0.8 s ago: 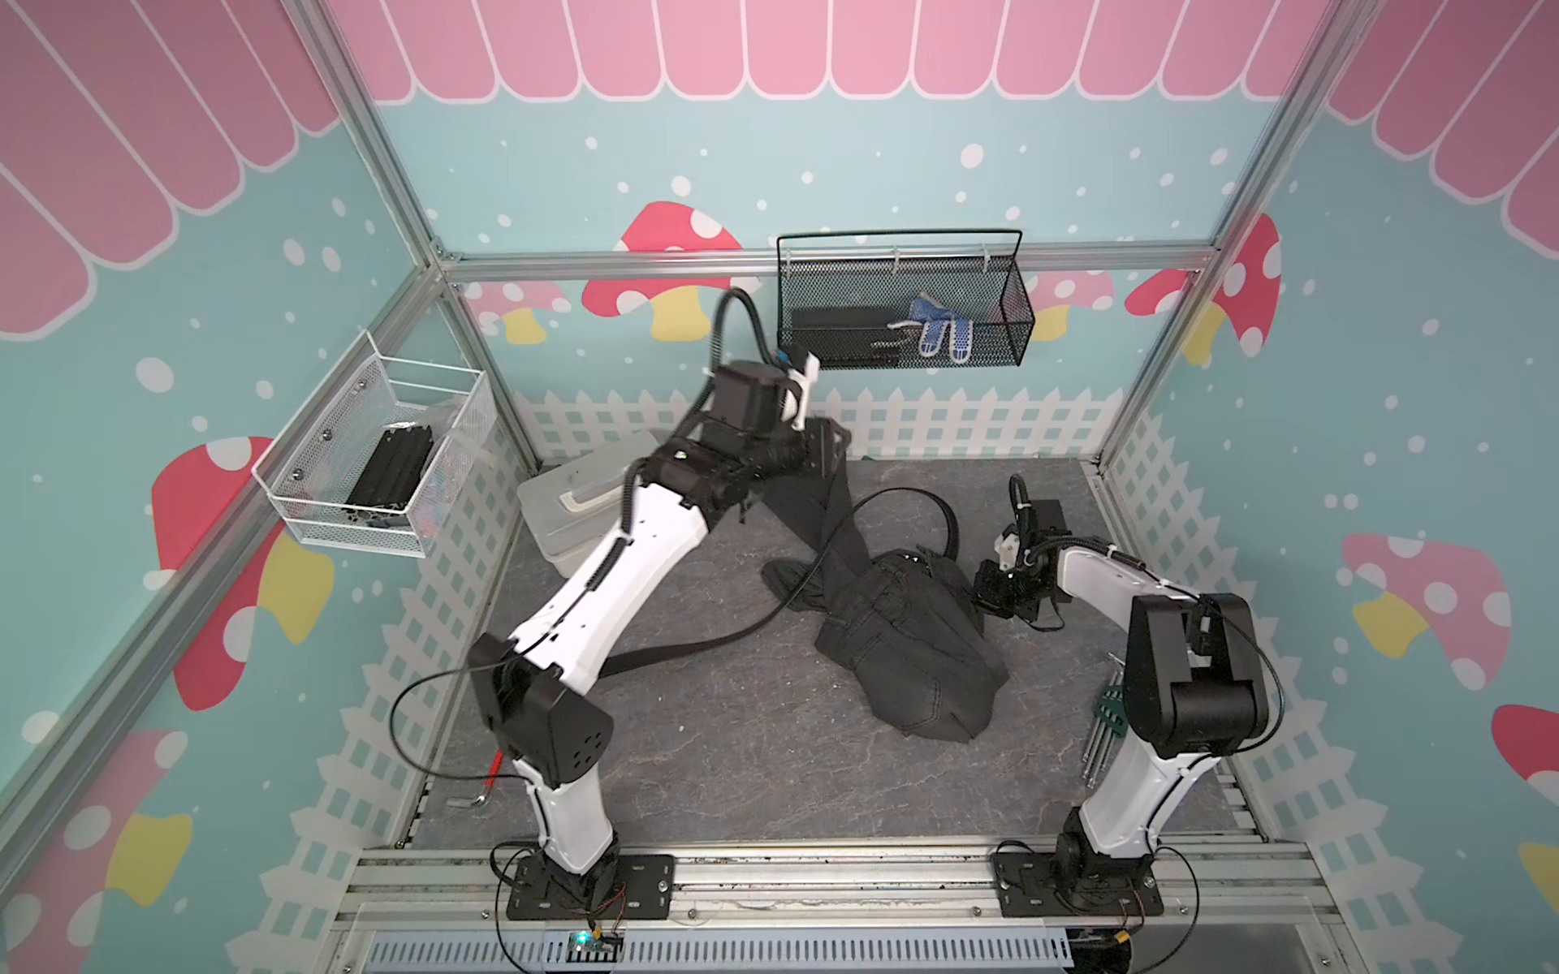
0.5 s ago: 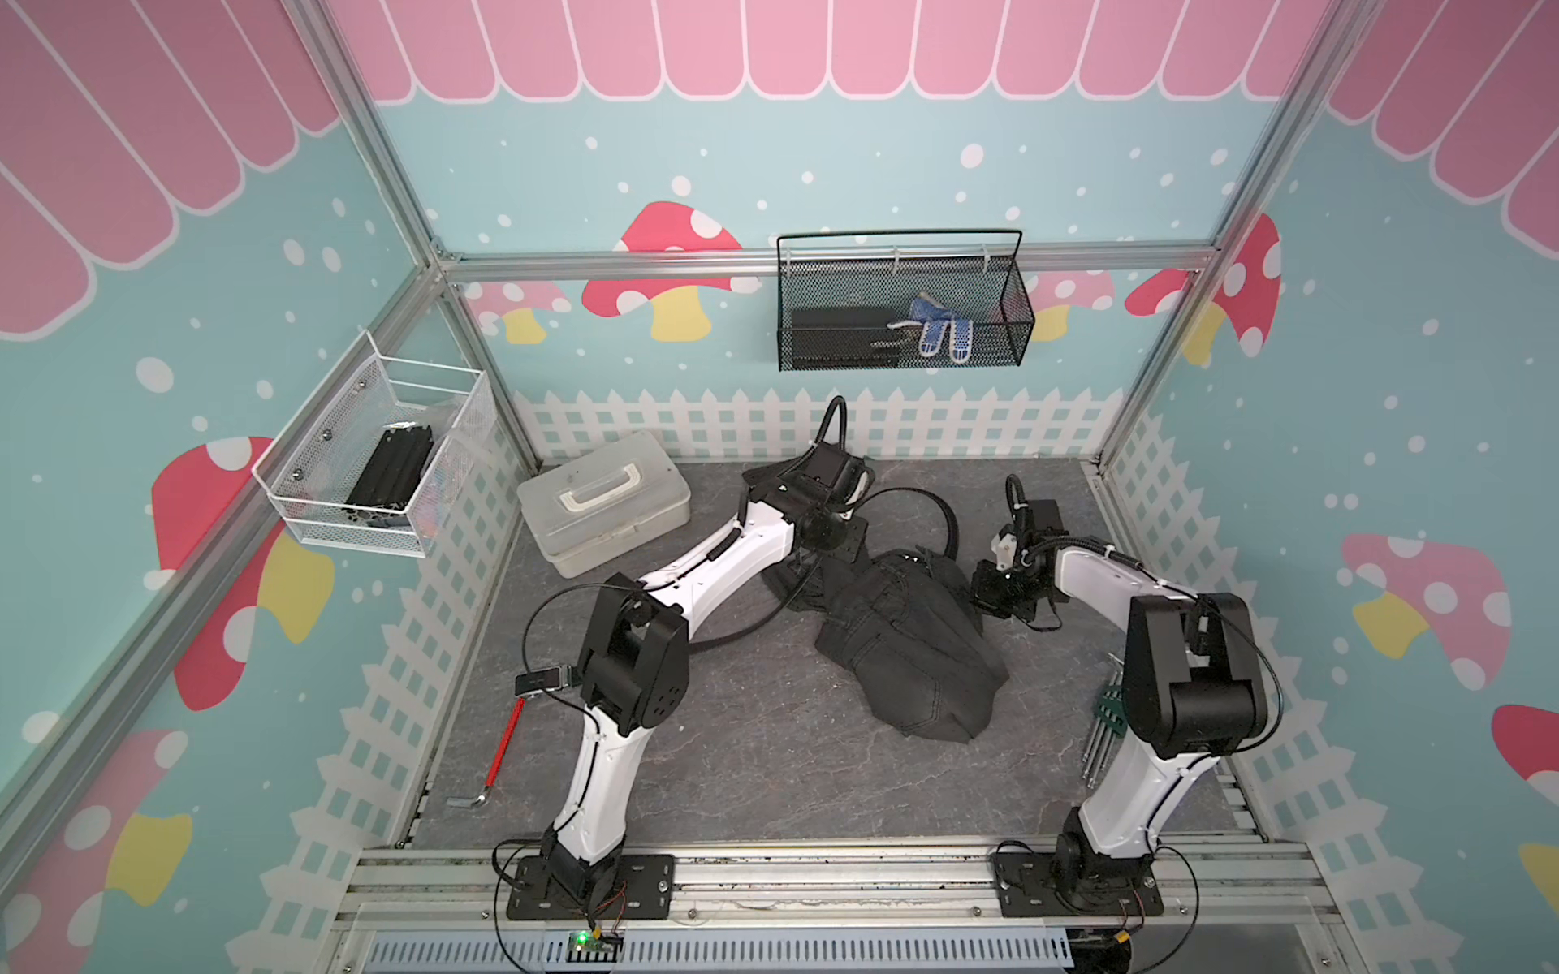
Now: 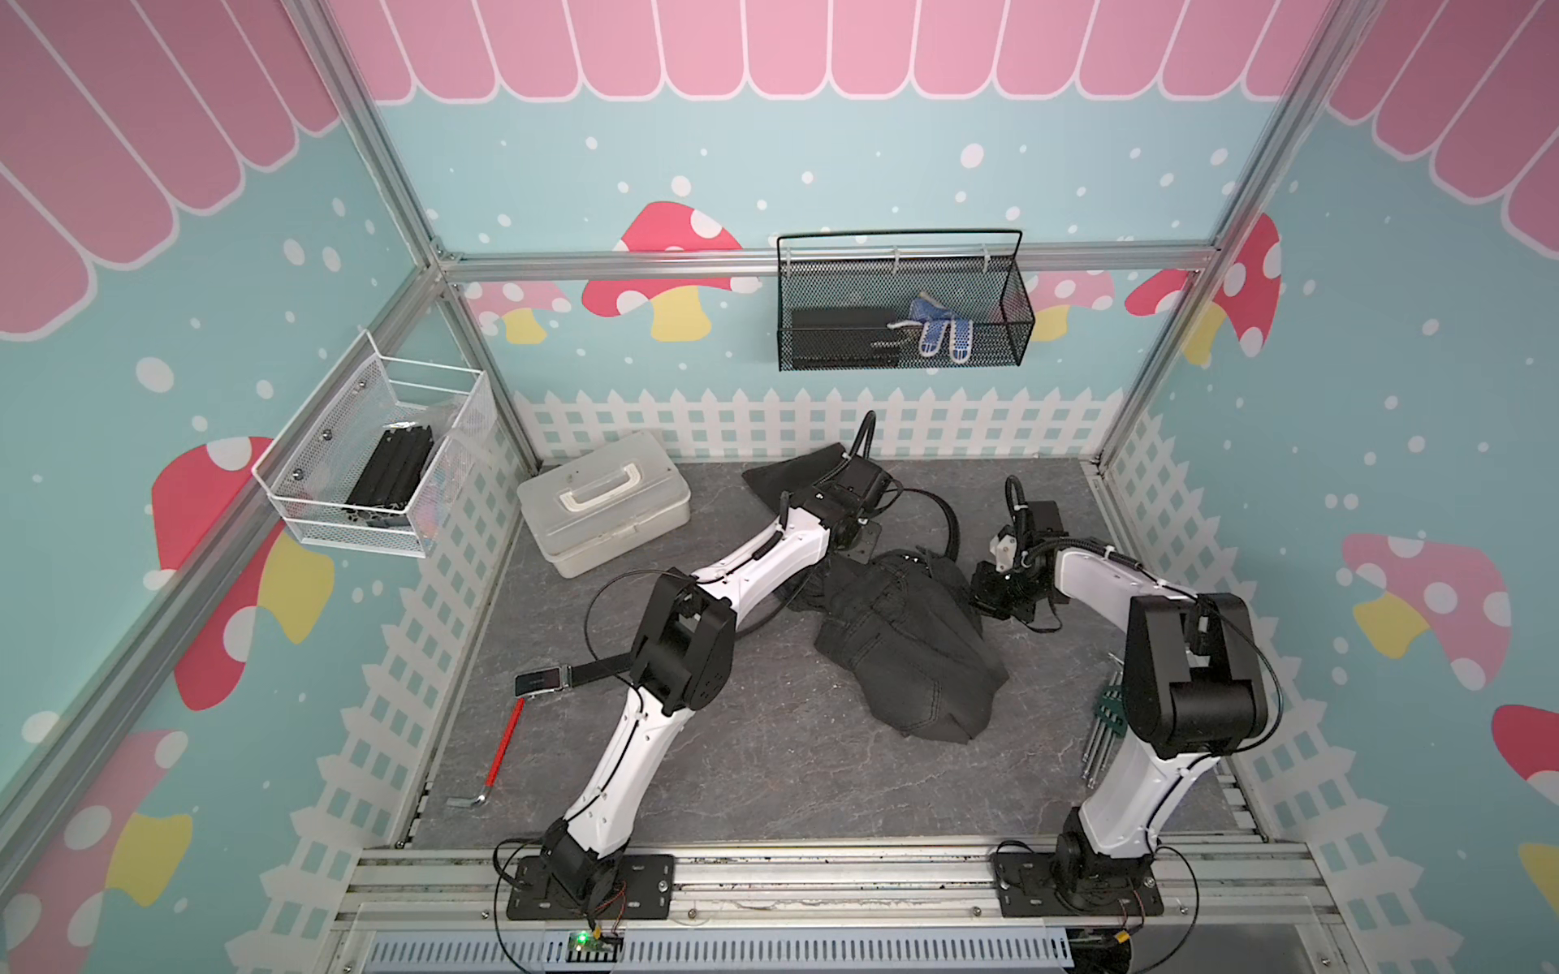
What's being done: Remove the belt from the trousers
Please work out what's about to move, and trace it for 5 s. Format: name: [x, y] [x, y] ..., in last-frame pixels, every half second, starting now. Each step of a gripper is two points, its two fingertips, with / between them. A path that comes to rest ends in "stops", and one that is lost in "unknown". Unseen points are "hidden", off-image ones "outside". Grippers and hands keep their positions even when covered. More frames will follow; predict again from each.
black belt: [782, 606] [782, 606] [781, 601] [772, 563] [805, 364] [794, 513] [775, 570] [728, 568] [694, 562] stops
robot's left gripper: [851, 537]/[851, 537] [835, 477]/[853, 483] [840, 540]/[855, 546] [841, 496]/[841, 496] [766, 318]/[766, 318] [753, 434]/[753, 434] [720, 518]/[730, 517] [687, 509]/[746, 505] [597, 574]/[657, 566] [599, 598]/[654, 590] [610, 585]/[666, 582]
robot's right gripper: [969, 607]/[970, 607] [967, 609]/[968, 609] [966, 610]/[967, 610] [969, 614]/[970, 615] [974, 627]/[974, 628] [974, 624]/[975, 625] [971, 622]/[972, 622] [966, 593]/[992, 602] [1001, 563]/[1059, 571] [1023, 596]/[1085, 596] [1007, 598]/[1066, 598]

